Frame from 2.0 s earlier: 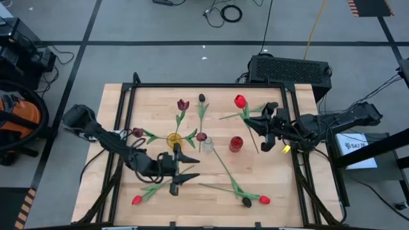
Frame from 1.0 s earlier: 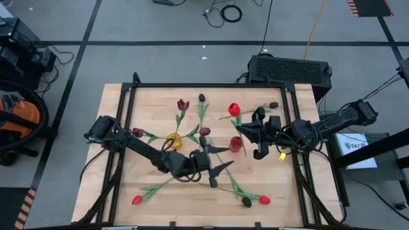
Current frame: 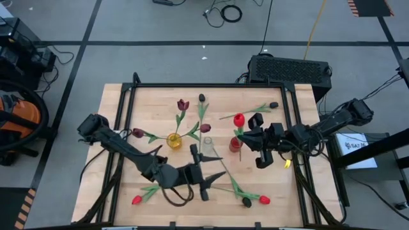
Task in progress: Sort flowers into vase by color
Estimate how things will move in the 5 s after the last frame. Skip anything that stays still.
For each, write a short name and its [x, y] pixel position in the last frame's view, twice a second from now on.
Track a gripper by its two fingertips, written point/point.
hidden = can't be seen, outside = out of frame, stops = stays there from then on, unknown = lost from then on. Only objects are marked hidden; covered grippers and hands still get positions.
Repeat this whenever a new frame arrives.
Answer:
red tulip: [240, 134] [231, 142] [223, 149] [214, 157] [216, 160] [218, 164] [218, 163] [219, 161] [224, 154] [241, 139] [258, 125]
robot's left gripper: [223, 158]/[226, 171] [222, 154]/[226, 167] [222, 154]/[225, 164] [223, 161]/[224, 162] [216, 163]/[216, 164] [221, 168]/[221, 168] [221, 165]/[221, 165] [221, 163]/[221, 163] [221, 161]/[221, 163] [206, 167]/[207, 181] [197, 179]/[196, 194]
robot's right gripper: [238, 135]/[238, 135] [223, 145]/[223, 145] [214, 155]/[214, 154] [214, 157]/[214, 154] [220, 163]/[218, 152] [222, 171]/[219, 155] [219, 169]/[217, 153] [215, 167]/[213, 154] [213, 159]/[213, 159] [230, 153]/[230, 153] [248, 130]/[248, 130]

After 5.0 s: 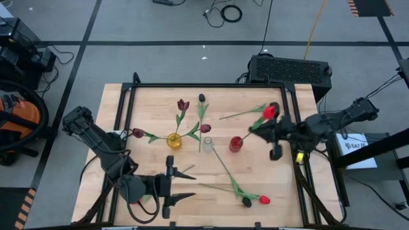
red tulip: [258, 125] [267, 121] [258, 125] [246, 122] [233, 119] [234, 119] [235, 118] [232, 119] [228, 118] [225, 116] [222, 114]
robot's left gripper: [197, 179]/[196, 194] [187, 181]/[187, 194] [178, 188]/[178, 200] [185, 190]/[185, 202] [198, 180]/[199, 192] [211, 174]/[211, 188] [218, 158]/[219, 171] [218, 160]/[218, 172] [214, 162]/[214, 174] [213, 165]/[213, 178] [213, 165]/[212, 177]
robot's right gripper: [248, 130]/[248, 130] [256, 127]/[256, 127] [247, 131]/[247, 131] [236, 124]/[236, 124] [226, 126]/[226, 126] [226, 128]/[226, 127] [226, 128]/[226, 127] [226, 127]/[226, 127] [221, 122]/[221, 122] [220, 118]/[220, 118] [217, 117]/[217, 116]

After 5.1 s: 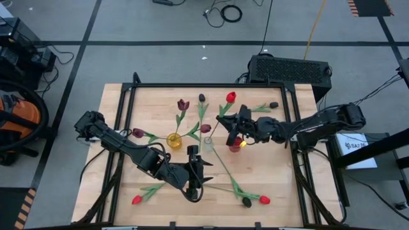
red tulip: [221, 114] [219, 125] [219, 127] stops
robot's left gripper: [213, 165]/[212, 177] [212, 165]/[212, 178] [211, 167]/[210, 179] [211, 167]/[210, 179] [211, 167]/[210, 179] [225, 182]/[222, 194] [237, 180]/[234, 190] [237, 182]/[234, 192] [233, 192]/[230, 203] [231, 184]/[230, 194] [229, 186]/[228, 195]
robot's right gripper: [217, 117]/[217, 117] [213, 125]/[215, 121] [218, 132]/[221, 121] [227, 135]/[229, 123] [235, 135]/[236, 123] [246, 134]/[247, 122] stops

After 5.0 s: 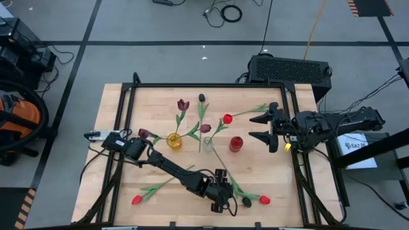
red tulip: [242, 194] [242, 194] [242, 192] [240, 199] [246, 210] [220, 194] [184, 182] [194, 186] [197, 189] [187, 177] [186, 166]
robot's left gripper: [229, 186]/[228, 195] [229, 190]/[229, 191] [224, 189]/[224, 190] [216, 191]/[216, 192] [225, 196]/[225, 197] [206, 183]/[206, 183] [193, 171]/[193, 171] [198, 177]/[198, 178] [197, 179]/[197, 179] [196, 162]/[197, 165] [183, 155]/[186, 165]
robot's right gripper: [249, 133]/[249, 121] [249, 131]/[249, 118] [250, 130]/[250, 117] [249, 130]/[248, 116] [231, 153]/[229, 136] [219, 172]/[214, 154] [212, 173]/[208, 154] [192, 181]/[188, 164] [190, 176]/[189, 169] [192, 170]/[192, 169] [199, 164]/[199, 164]

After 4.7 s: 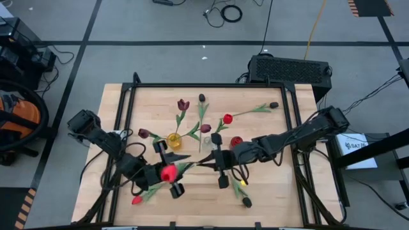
red tulip: [180, 169] [189, 164] [183, 160] [188, 169] [183, 171] [182, 170] [190, 158] [197, 146] [201, 147] [204, 149] [202, 154]
robot's left gripper: [191, 157]/[193, 163] [182, 156]/[186, 166] [196, 156]/[200, 170] [198, 157]/[202, 170] [198, 164]/[199, 167] [197, 165]/[197, 166] [207, 153]/[207, 153] [206, 143]/[206, 143] [208, 142]/[208, 143] [209, 142]/[209, 143] [208, 141]/[209, 148]
robot's right gripper: [197, 164]/[197, 164] [199, 164]/[199, 164] [199, 163]/[199, 163] [200, 163]/[199, 163] [200, 163]/[200, 163] [203, 164]/[203, 158] [223, 165]/[222, 153] [231, 166]/[230, 152] stops

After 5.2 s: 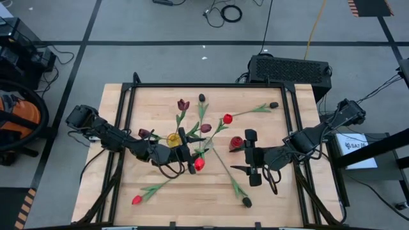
red tulip: [201, 155] [203, 157] [203, 157] [203, 157] [203, 152] [202, 146] stops
robot's left gripper: [206, 139]/[209, 149] [206, 138]/[209, 150] [206, 137]/[209, 149] [206, 137]/[210, 150] [206, 137]/[210, 150] [204, 141]/[207, 154] [192, 145]/[195, 160] [170, 172]/[169, 188] [164, 183]/[165, 195] [163, 182]/[166, 194] [158, 179]/[161, 188]
robot's right gripper: [231, 166]/[230, 152] [231, 166]/[230, 152] [216, 166]/[215, 154] [206, 159]/[206, 152] [203, 152]/[203, 148] [205, 151]/[205, 147] [210, 152]/[210, 148] [229, 156]/[229, 152] stops

